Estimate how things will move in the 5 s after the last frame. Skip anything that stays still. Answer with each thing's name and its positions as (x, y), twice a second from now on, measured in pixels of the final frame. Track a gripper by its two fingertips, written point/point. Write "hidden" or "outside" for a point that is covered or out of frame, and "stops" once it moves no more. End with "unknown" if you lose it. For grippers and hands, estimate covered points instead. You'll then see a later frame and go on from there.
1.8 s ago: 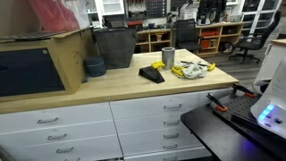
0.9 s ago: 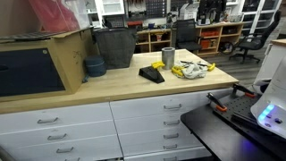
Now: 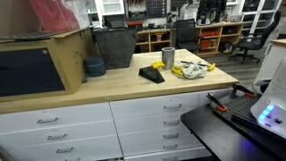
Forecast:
gripper: (215, 22)/(203, 24) (218, 23)/(204, 25) (214, 23)/(200, 25) (199, 25)/(186, 26) (194, 22)/(181, 24) (194, 22)/(181, 24) (194, 22)/(181, 24) (194, 22)/(181, 24) (194, 22)/(181, 24) (194, 23)/(181, 25) (195, 26)/(182, 28)

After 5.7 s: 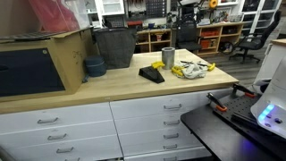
gripper: (195, 31)/(182, 33) (194, 39)/(181, 41) (199, 42)/(186, 45) (200, 43)/(188, 45) (197, 43)/(185, 45) (194, 50)/(183, 51) (191, 57)/(180, 58) (191, 61)/(182, 60) (193, 67)/(184, 66) (192, 68)/(183, 66) (192, 65)/(184, 63)

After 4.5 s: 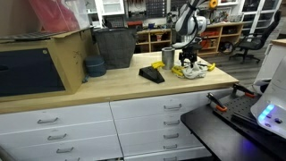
gripper: (192, 68)/(183, 66) (192, 65)/(184, 63) (186, 64)/(182, 63) (187, 66)/(182, 65) (187, 68)/(182, 67) (185, 67)/(184, 67) (186, 67)/(183, 67) (188, 67)/(182, 66) (187, 67)/(181, 66) (185, 69)/(180, 68) (183, 69)/(182, 68)

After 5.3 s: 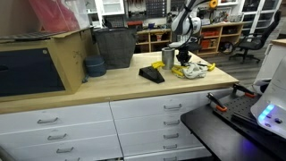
yellow T-handle hex key: (181, 67) (187, 56) (187, 42) (178, 34) (169, 30) (166, 31) (164, 33) (166, 38) (167, 43) (166, 44) (166, 46)
gripper: (184, 68)/(183, 67) (190, 57)/(188, 57) (189, 45)/(187, 44) (179, 37)/(177, 37) (170, 34)/(169, 33) (166, 32)/(164, 32) (163, 37)/(162, 36) (163, 42)/(162, 41) (167, 47)/(165, 46) (171, 48)/(163, 45) (175, 42)/(164, 38)

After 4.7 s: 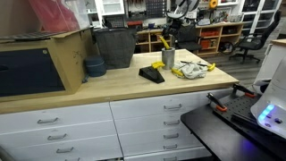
gripper: (173, 45)/(163, 42) (176, 39)/(165, 35) (181, 36)/(169, 34) (188, 32)/(175, 34) (186, 33)/(174, 35) (187, 35)/(174, 37) (194, 47)/(181, 50) (199, 51)/(185, 54) (195, 54)/(182, 56) (199, 62)/(187, 65) (200, 64)/(188, 67)

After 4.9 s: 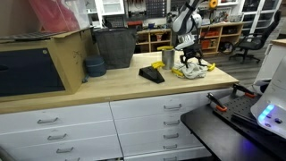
white cloth: (193, 70) (193, 70) (193, 70) (192, 71) (192, 71) (192, 72) (192, 72) (192, 73) (192, 75) (193, 77) (193, 80)
gripper: (200, 65)/(188, 68) (197, 62)/(185, 65) (198, 66)/(187, 69) (193, 66)/(189, 67) (186, 63)/(186, 63) (183, 68)/(182, 68) (182, 70)/(182, 70) (181, 72)/(181, 72) (182, 75)/(182, 75) (183, 76)/(183, 76) (183, 79)/(183, 80)

